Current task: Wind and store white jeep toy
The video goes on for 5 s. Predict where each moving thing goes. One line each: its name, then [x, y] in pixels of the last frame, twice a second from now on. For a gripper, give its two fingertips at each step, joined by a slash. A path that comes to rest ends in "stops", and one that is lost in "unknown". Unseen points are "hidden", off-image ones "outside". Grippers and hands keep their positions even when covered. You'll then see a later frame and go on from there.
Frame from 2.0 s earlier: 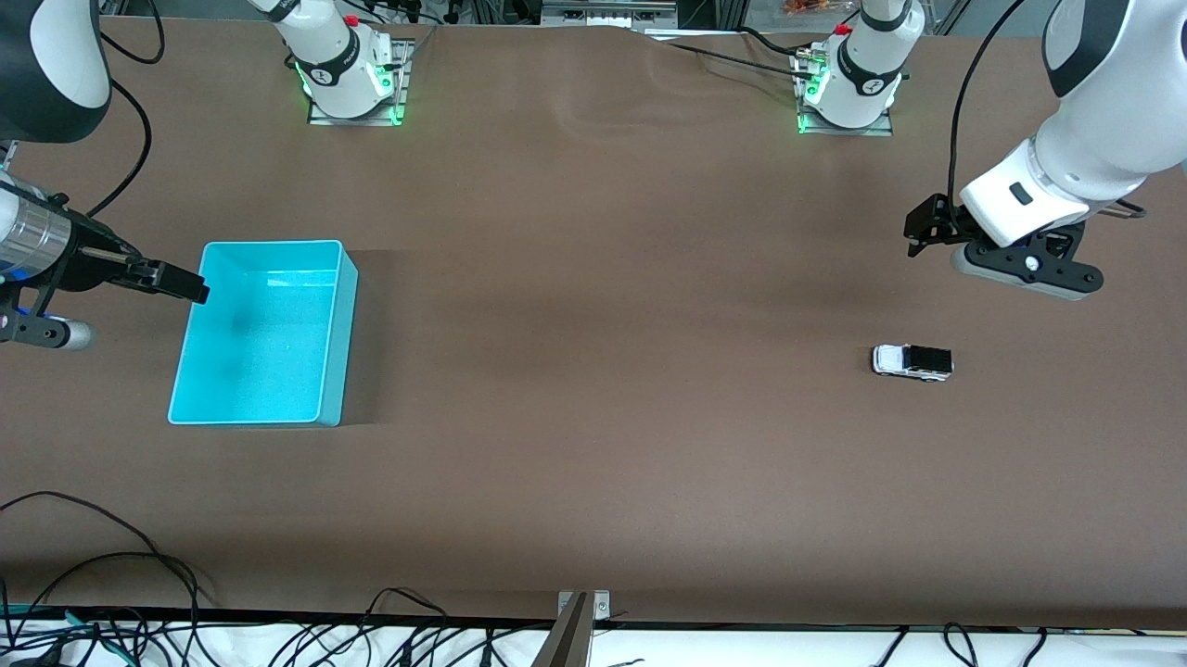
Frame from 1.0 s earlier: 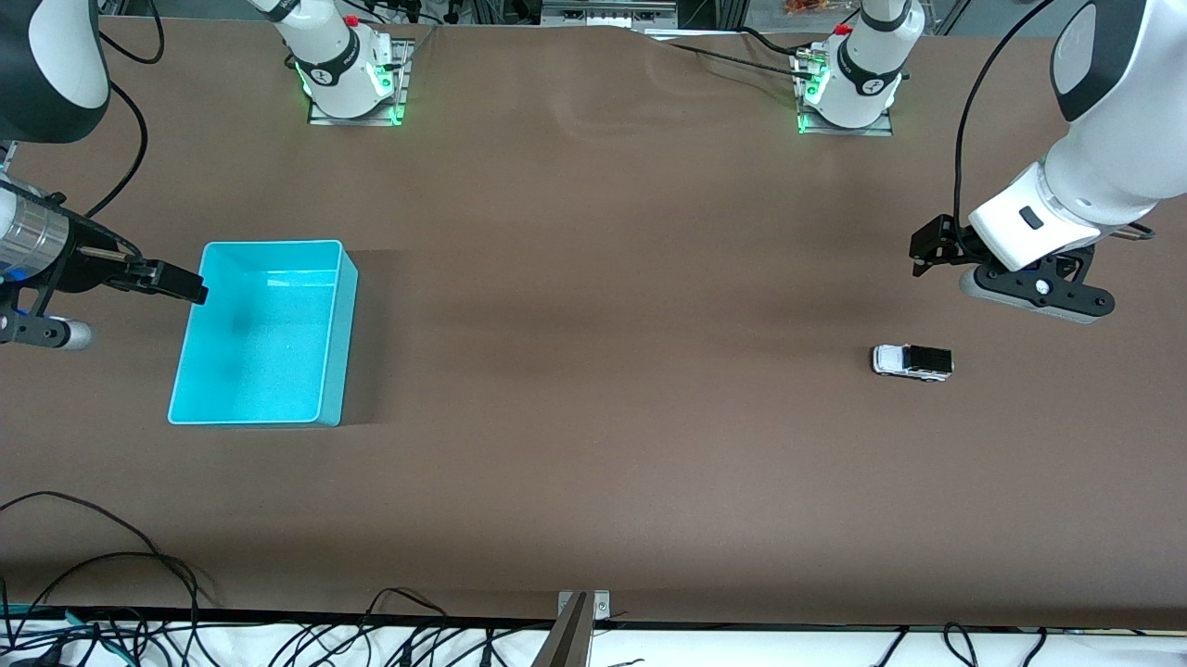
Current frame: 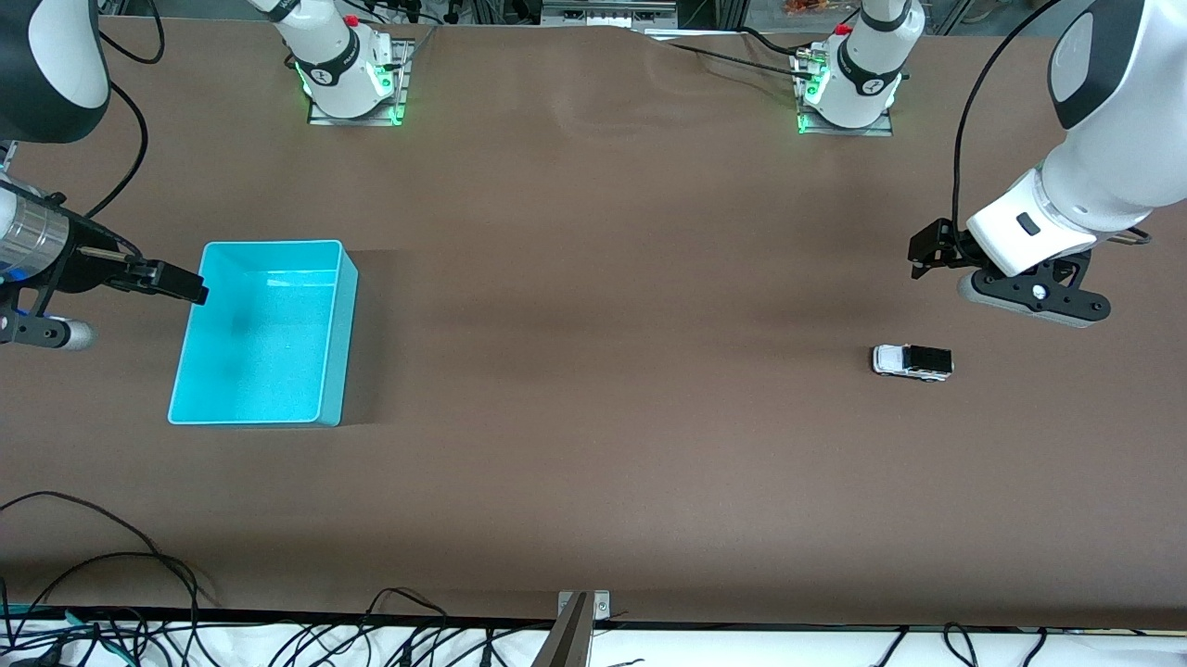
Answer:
robot's left gripper: [918, 271]/[989, 289] [925, 272]/[996, 289] [913, 277]/[980, 294] [878, 276]/[938, 303] [901, 293]/[941, 338] [898, 297]/[922, 346] [912, 323]/[920, 372] [913, 331]/[916, 380] [921, 336]/[924, 383] [918, 349]/[919, 376] [927, 352]/[929, 377]

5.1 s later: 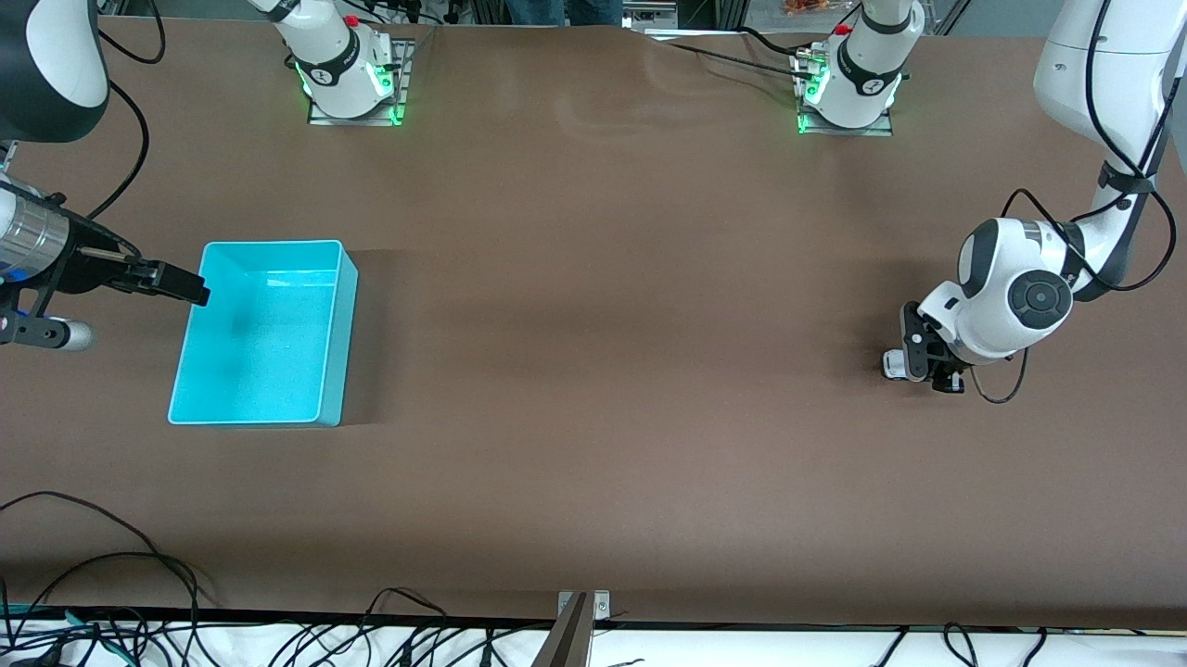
white jeep toy: [922, 367] [922, 367] [926, 367] [953, 366] [1009, 364] [1044, 362] [1060, 361] [1061, 358] [1033, 350] [958, 351] [826, 355]
robot's left gripper: [928, 352]/[930, 377] [926, 352]/[931, 377] [926, 352]/[930, 377] [957, 352]/[961, 377] [1018, 350]/[1022, 375] [1057, 348]/[1061, 373] [1070, 346]/[1076, 371] [1066, 338]/[1071, 366] [1058, 323]/[1064, 369] [1077, 316]/[1087, 365] [1061, 321]/[1080, 374]

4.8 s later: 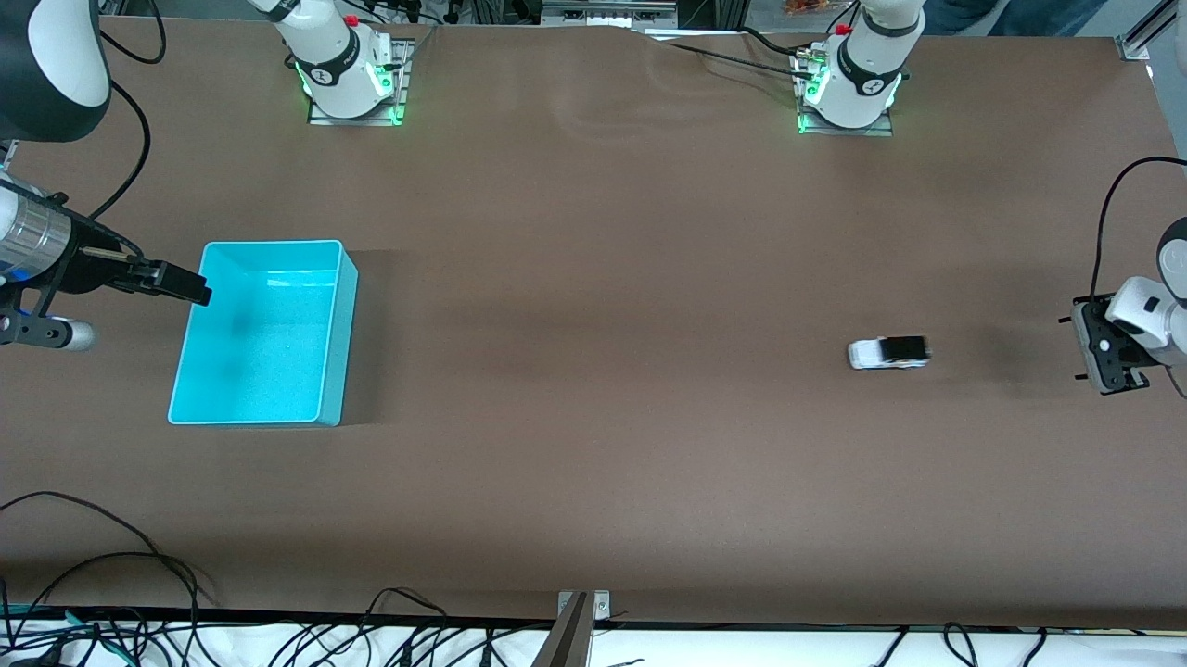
white jeep toy: [888, 352] [733, 359] [542, 371] [379, 380] [374, 380] stops
robot's left gripper: [1067, 322]/[1083, 374] [1034, 311]/[1061, 362] [975, 293]/[1014, 340] [934, 288]/[981, 327] [933, 289]/[987, 319] [932, 291]/[995, 308] [937, 297]/[1002, 302] [942, 300]/[1008, 303] [956, 309]/[1026, 310] [959, 286]/[1030, 290] [973, 252]/[1047, 256]
robot's right gripper: [139, 286]/[205, 297] [139, 286]/[205, 297] [139, 286]/[205, 297] [138, 287]/[204, 298] [142, 293]/[208, 302] [188, 329]/[254, 305] [261, 375]/[302, 327] [320, 406]/[331, 352] [363, 408]/[365, 358] [374, 393]/[374, 350] [374, 384]/[374, 359]

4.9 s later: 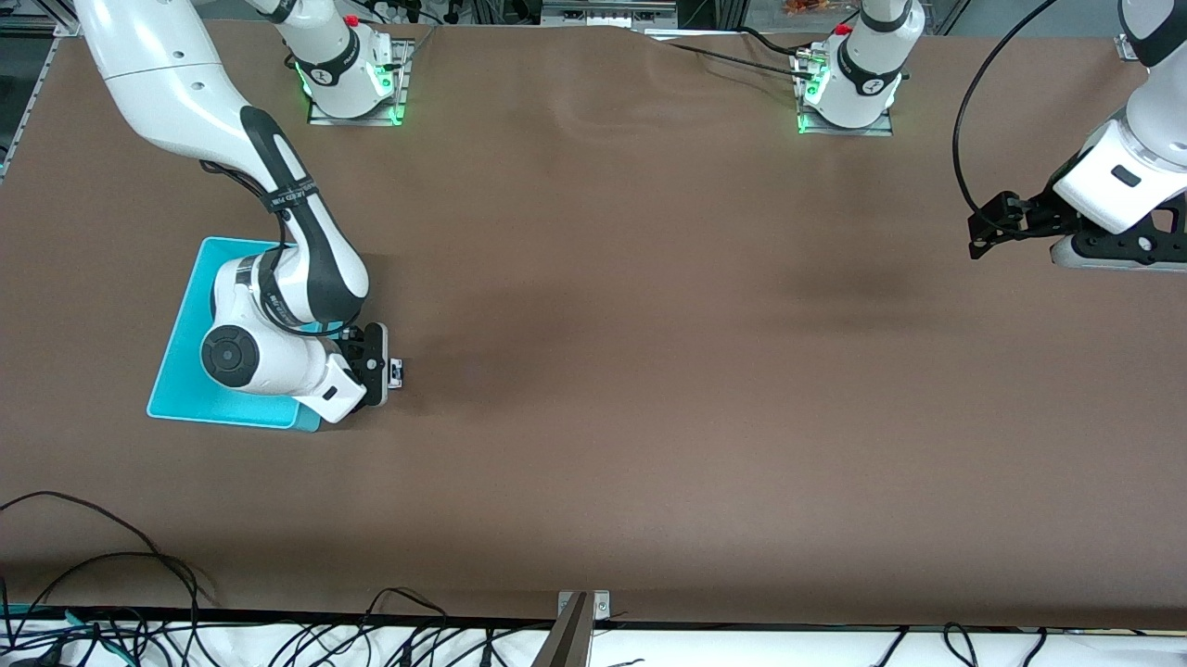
white jeep toy: [367, 374] [364, 382] [299, 360] [246, 333] [247, 301] [258, 299] [269, 302] stops
robot's right gripper: [374, 383]/[375, 358] [369, 394]/[370, 368] [293, 386]/[298, 358] [242, 347]/[245, 319] [245, 304]/[250, 279] [264, 307]/[269, 283] [267, 321]/[276, 284] [210, 351]/[231, 298] [161, 345]/[214, 305] [138, 301]/[199, 293] [123, 297]/[187, 299]

